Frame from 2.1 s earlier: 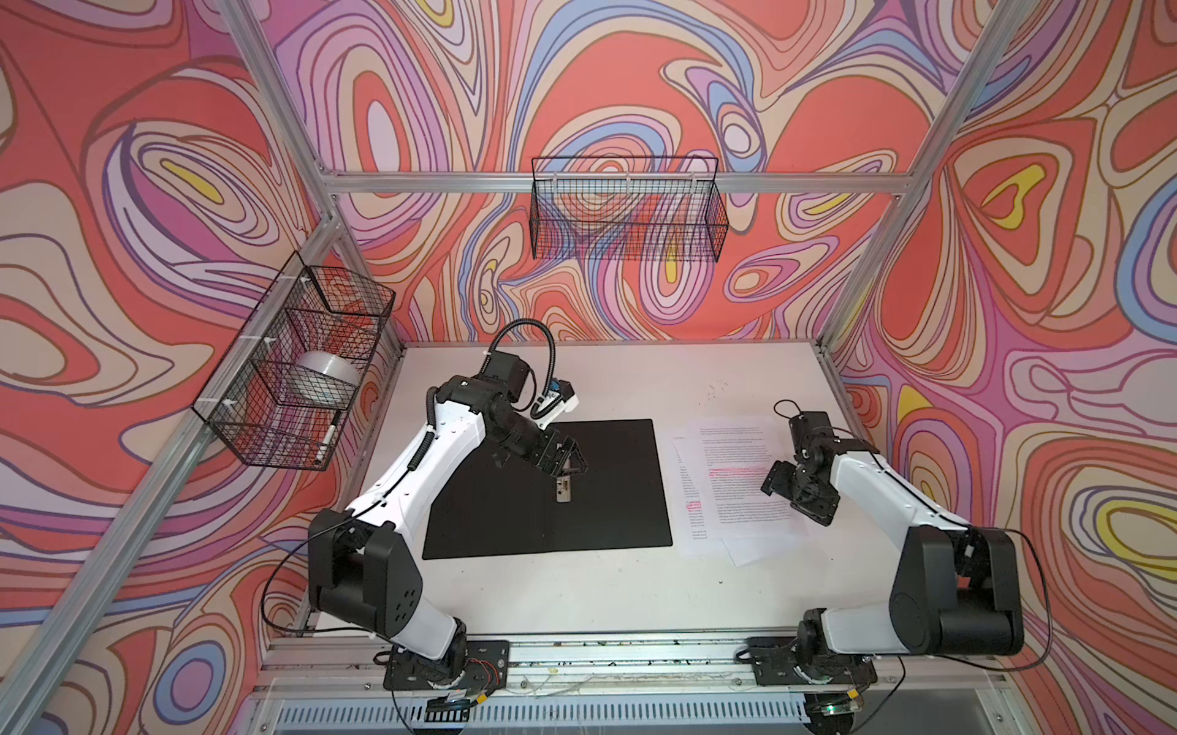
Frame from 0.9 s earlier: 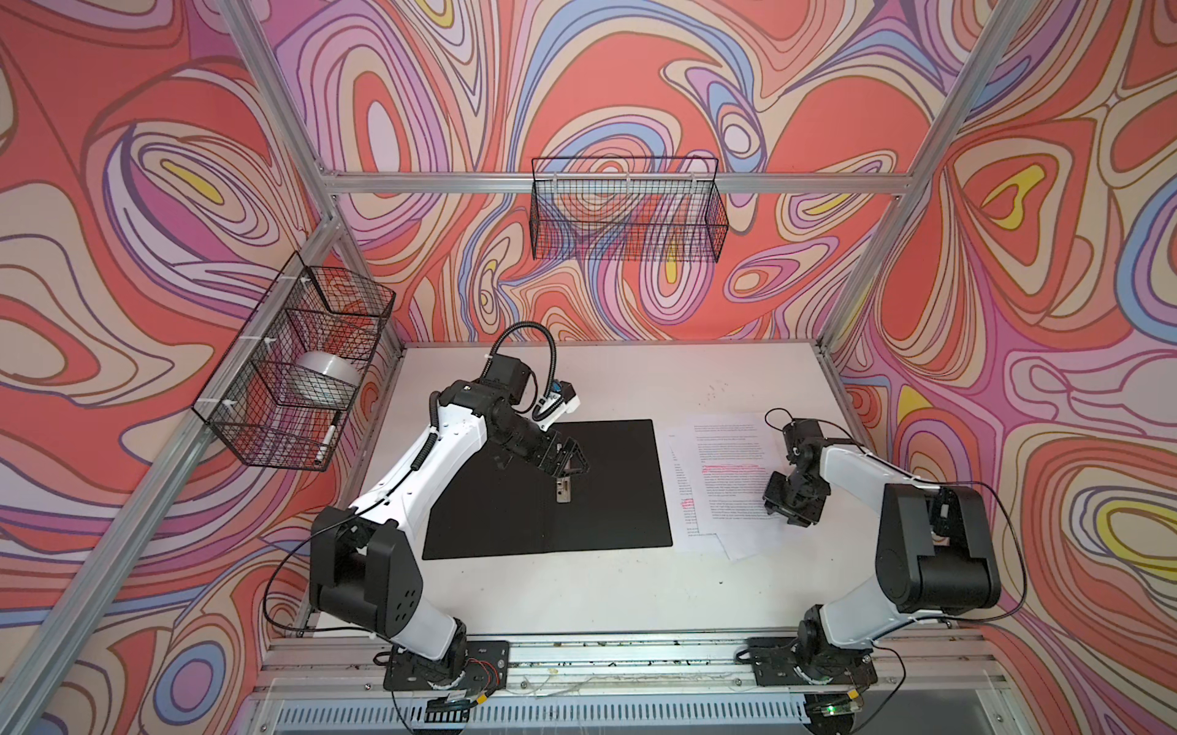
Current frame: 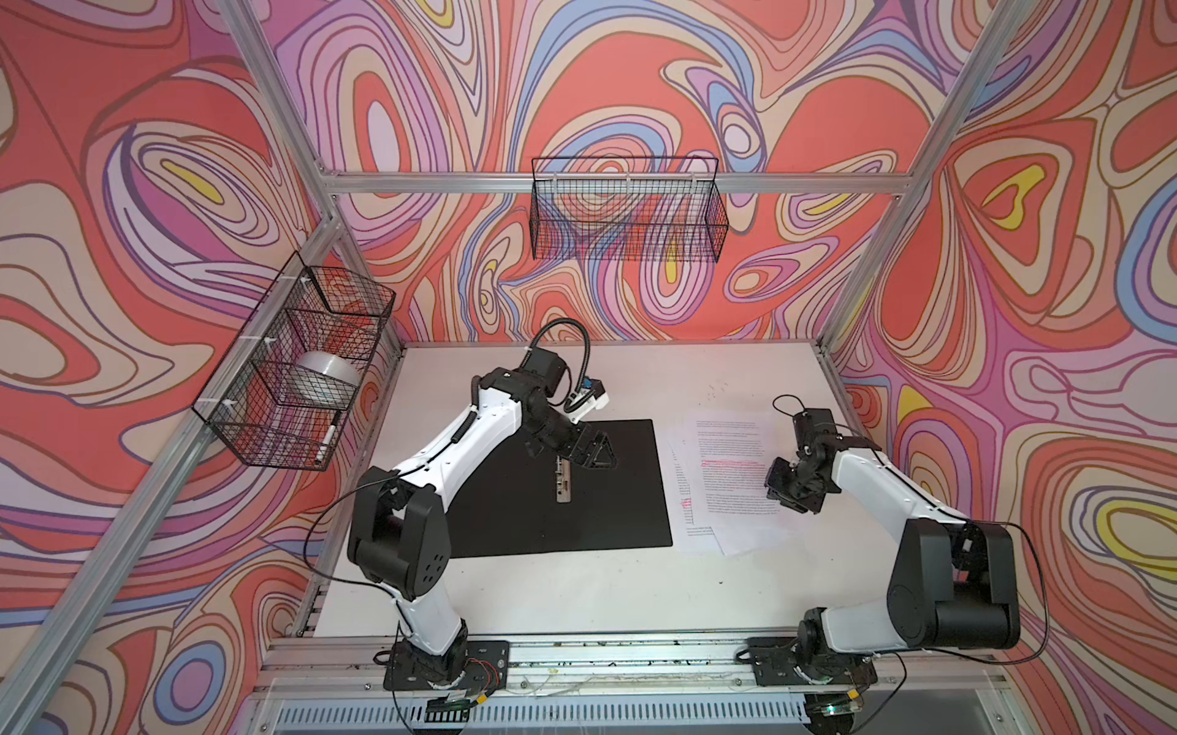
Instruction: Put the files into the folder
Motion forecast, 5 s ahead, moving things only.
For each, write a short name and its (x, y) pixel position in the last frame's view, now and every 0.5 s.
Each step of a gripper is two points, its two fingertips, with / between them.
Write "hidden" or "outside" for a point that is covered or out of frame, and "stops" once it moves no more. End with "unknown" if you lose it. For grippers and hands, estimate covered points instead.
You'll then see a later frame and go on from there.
printed sheet with pink highlight near its middle: (741, 485) (741, 485) (741, 485) (736, 481) (734, 474) (734, 472) (728, 465) (701, 447) (669, 428) (656, 451) (639, 475)
robot's left gripper: (583, 453)/(614, 465) (647, 475)/(683, 485) (672, 492)/(711, 501) (684, 495)/(723, 500) (687, 499)/(725, 501) (685, 503)/(722, 505) (662, 460)/(697, 458) (589, 407)/(623, 402) (544, 412)/(577, 402) (540, 415)/(572, 404) (536, 422)/(568, 411)
robot's right gripper: (769, 496)/(781, 502) (778, 471)/(803, 489) (777, 473)/(801, 492) (765, 470)/(786, 487) (757, 469)/(772, 484) (755, 475)/(762, 482) (759, 466)/(759, 467) (722, 432)/(722, 432) (683, 413)/(683, 413) (669, 430)/(669, 430) (666, 462)/(666, 463)

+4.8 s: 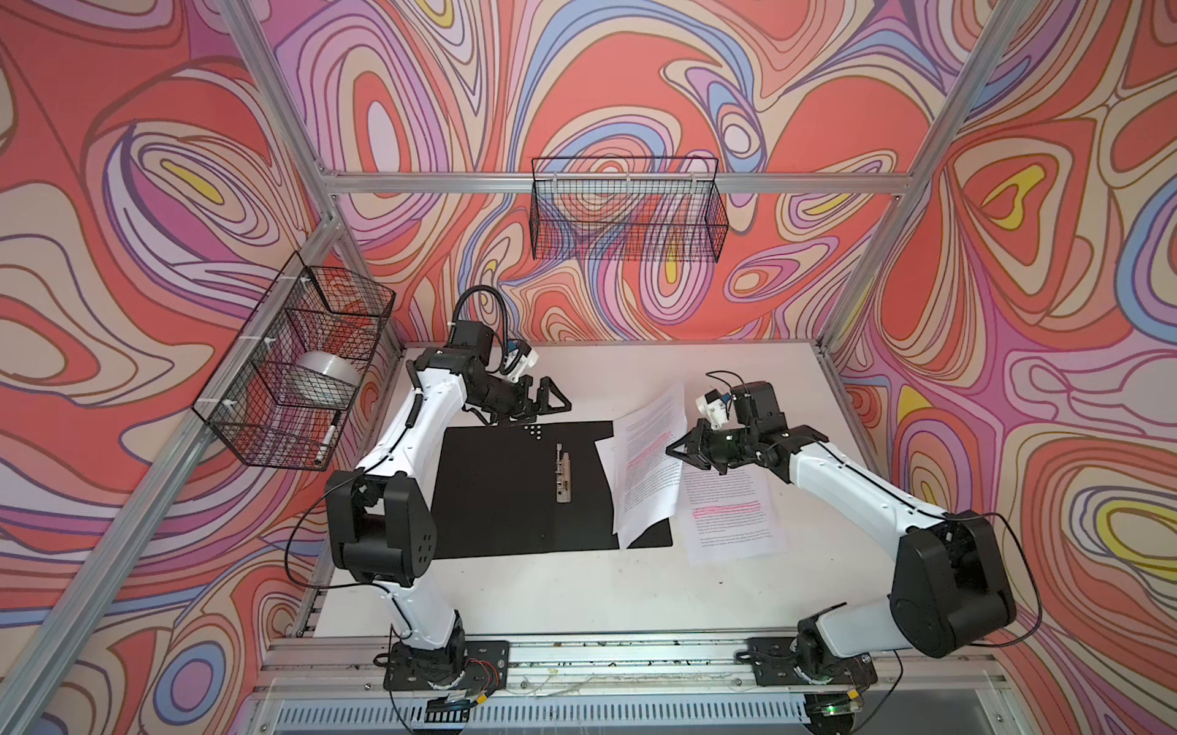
printed sheet with pink highlight near its middle: (647, 465) (627, 491) (622, 493) stops
printed sheet with pink highlight in its lower half: (725, 496) (725, 496) (725, 496) (725, 496) (725, 496) (725, 496) (725, 494) (726, 491) (726, 488) (725, 454) (691, 424)
robot's left gripper: (536, 418)/(569, 407) (535, 427)/(567, 416) (529, 446)/(563, 435) (526, 469)/(561, 457) (528, 463)/(563, 455) (549, 456)/(584, 459) (549, 456)/(584, 460) (549, 458)/(584, 462) (547, 462)/(583, 464) (541, 443)/(579, 445) (528, 440)/(566, 432)
robot's right gripper: (667, 450)/(667, 451) (658, 486)/(662, 489) (654, 494)/(669, 500) (646, 501)/(665, 506) (655, 486)/(681, 490) (741, 485)/(775, 503) (745, 512)/(778, 530) (752, 515)/(776, 529) (763, 518)/(765, 519) (751, 463)/(751, 464) (700, 417)/(701, 417)

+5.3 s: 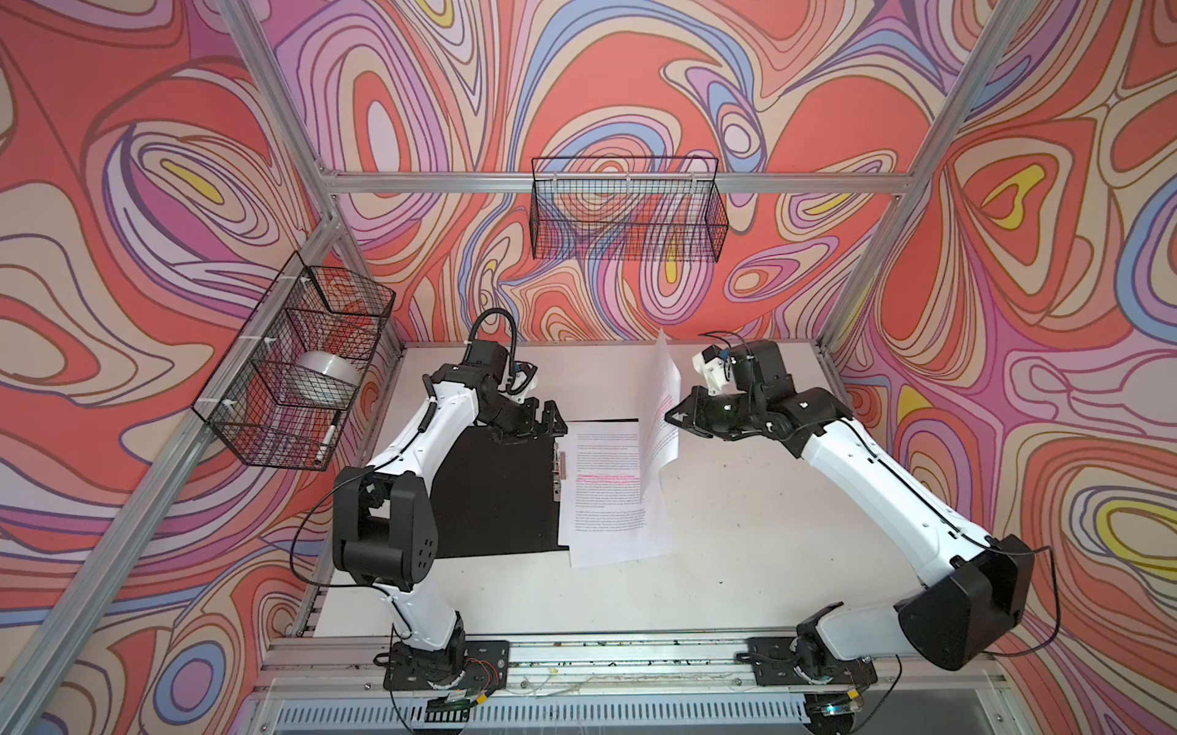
printed sheet with pink highlight in its lower half: (658, 415) (633, 442) (625, 478) (625, 495) stops
robot's left gripper: (527, 439)/(565, 431) (525, 438)/(563, 430) (525, 439)/(563, 431) (526, 440)/(564, 430) (533, 475)/(571, 467) (549, 504)/(585, 499) (549, 512)/(584, 511) (552, 516)/(586, 516) (557, 525)/(589, 524) stops
robot's right gripper: (666, 417)/(666, 417) (648, 438)/(649, 438) (649, 484)/(652, 485) (642, 505)/(659, 512) (651, 522)/(655, 523) (644, 525)/(648, 526) (649, 488)/(667, 496) (663, 481)/(681, 491) (657, 486)/(672, 493) stops

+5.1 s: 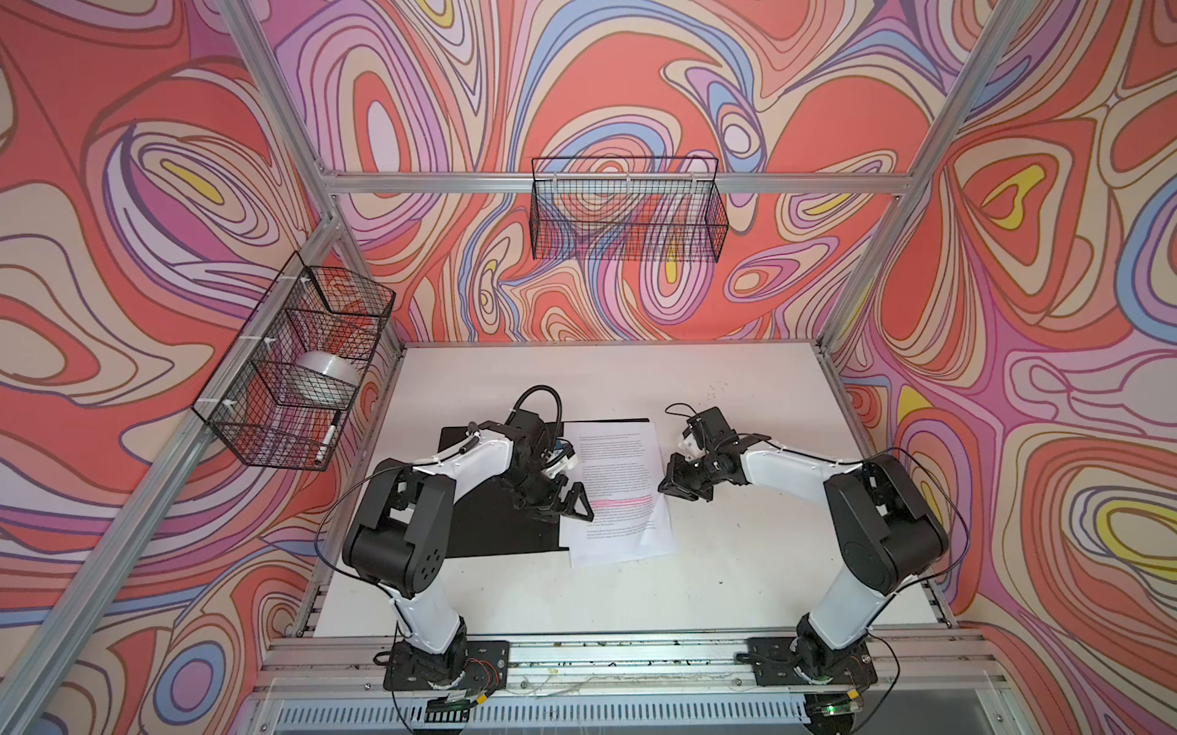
robot's left gripper: (558, 520)/(591, 519) (547, 506)/(582, 510) (552, 440)/(589, 451) (573, 418)/(608, 429) (583, 403)/(616, 415) (581, 407)/(615, 418) (586, 398)/(619, 408) (588, 409)/(616, 417) (589, 415)/(613, 423) (577, 408)/(610, 417) (538, 410)/(580, 417)
robot's right gripper: (659, 489)/(664, 491) (661, 482)/(671, 486) (633, 509)/(636, 509) (637, 525)/(638, 526) (623, 522)/(625, 522) (596, 576)/(598, 575) (587, 584)/(589, 584) (579, 565)/(581, 565) (578, 553)/(580, 552) (579, 548)/(585, 546) (653, 445)/(667, 450)

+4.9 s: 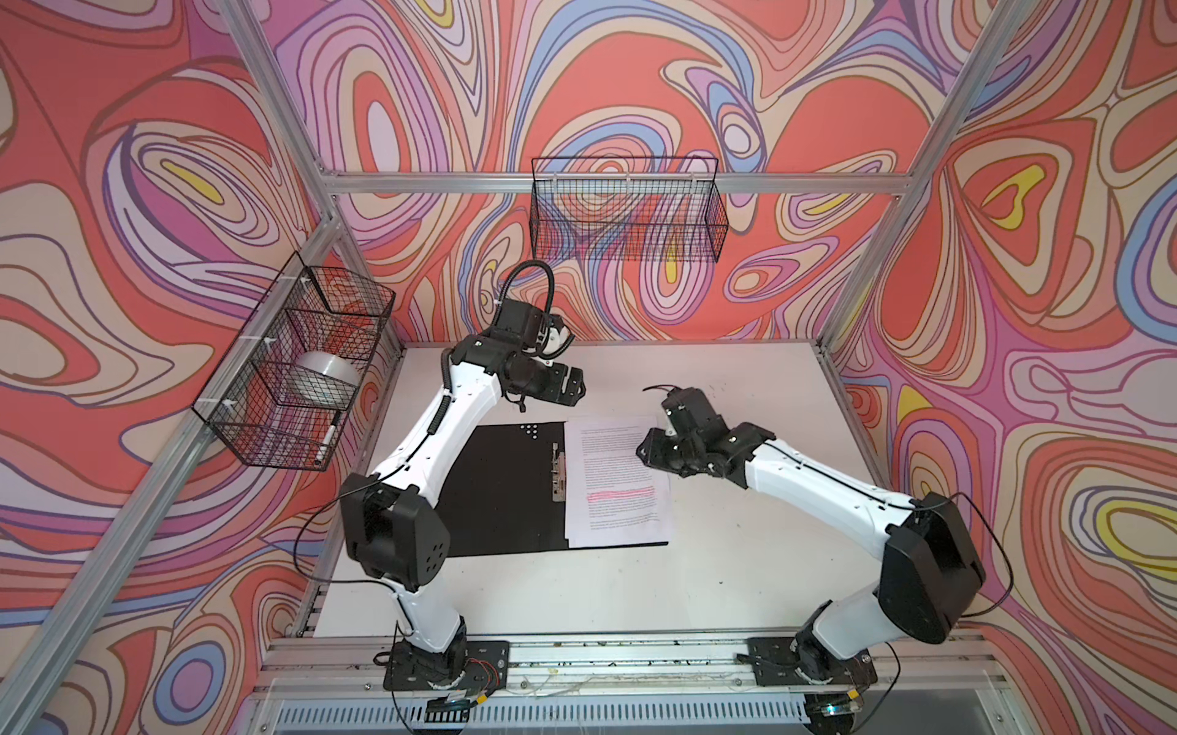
robot's left gripper: (543, 383)/(584, 392) (532, 455)/(573, 459) (533, 465)/(571, 464) (550, 468)/(583, 463) (556, 466)/(586, 459) (551, 466)/(581, 457) (544, 477)/(576, 467) (549, 481)/(579, 470) (551, 482)/(581, 470) (550, 484)/(581, 472) (538, 500)/(572, 488)
robot's right gripper: (635, 453)/(649, 456) (663, 446)/(675, 453) (656, 456)/(668, 462) (650, 453)/(661, 460) (648, 456)/(654, 459) (652, 455)/(663, 461) (657, 484)/(669, 490) (650, 495)/(660, 500) (651, 503)/(658, 505) (654, 499)/(664, 503) (662, 505)/(672, 508)

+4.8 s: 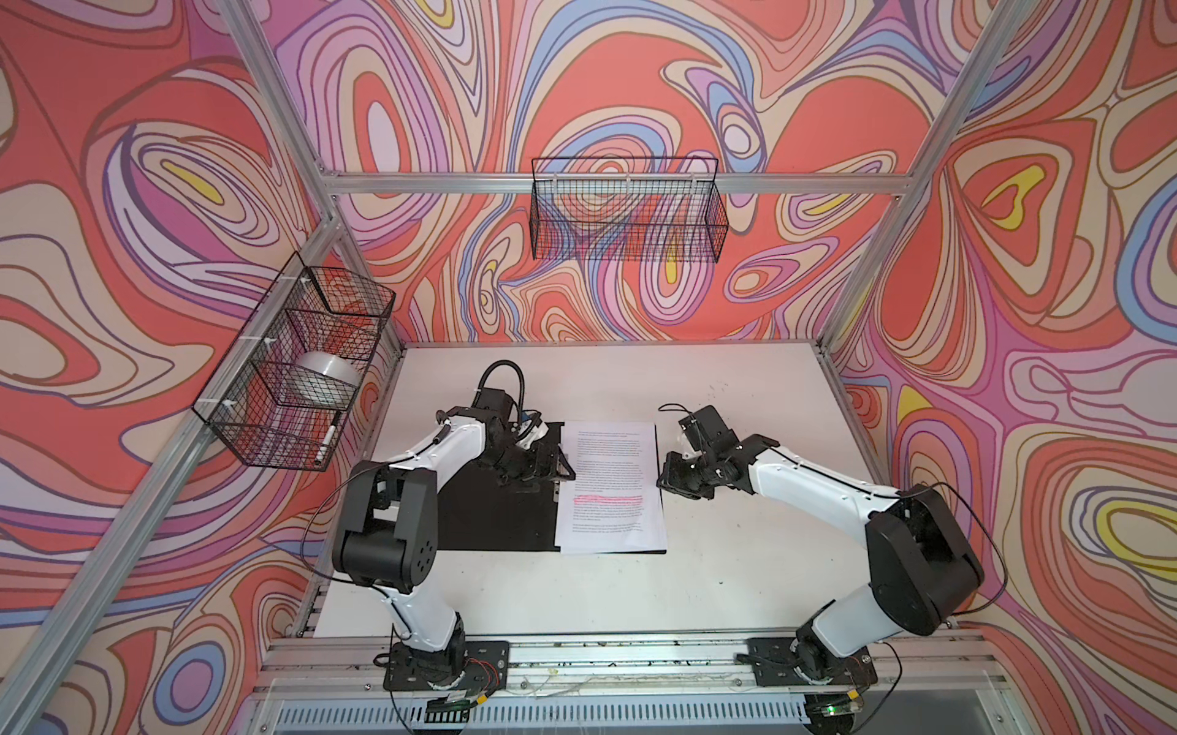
robot's left gripper: (540, 489)/(573, 478) (538, 518)/(572, 507) stops
robot's right gripper: (657, 483)/(666, 486) (667, 520)/(676, 525) (664, 529)/(674, 535) (659, 532)/(670, 538) (656, 533)/(666, 539) (654, 532)/(664, 538) (663, 532)/(675, 539) (654, 535)/(665, 542) stops

